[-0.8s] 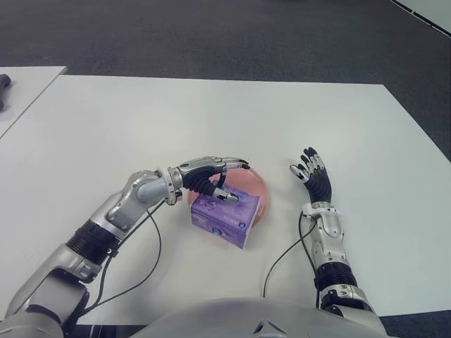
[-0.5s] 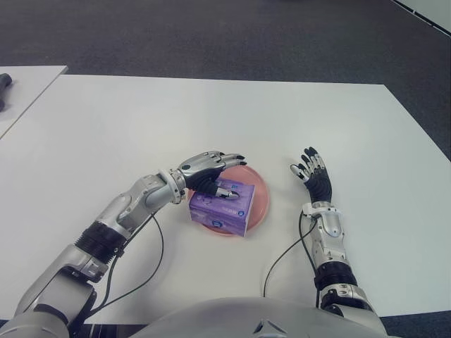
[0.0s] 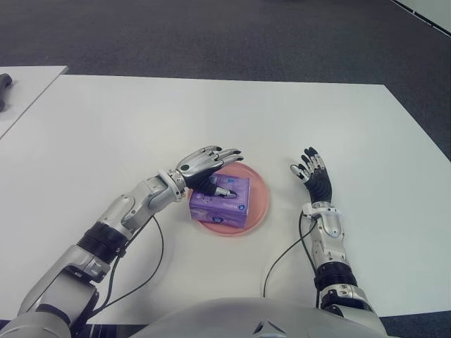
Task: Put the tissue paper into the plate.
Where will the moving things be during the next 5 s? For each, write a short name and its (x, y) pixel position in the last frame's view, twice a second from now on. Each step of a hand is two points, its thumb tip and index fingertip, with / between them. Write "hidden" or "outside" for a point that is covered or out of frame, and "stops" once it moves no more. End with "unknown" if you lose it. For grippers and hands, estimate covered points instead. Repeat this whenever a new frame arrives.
left robot hand: (236, 195)/(243, 158) (235, 196)/(241, 156) (233, 195)/(239, 154) (233, 174)/(234, 129) (232, 152)/(229, 97) (228, 135)/(219, 76) (211, 120)/(193, 68) (191, 107)/(165, 68) (183, 124)/(154, 95) (195, 146)/(166, 118) (199, 155)/(173, 132)

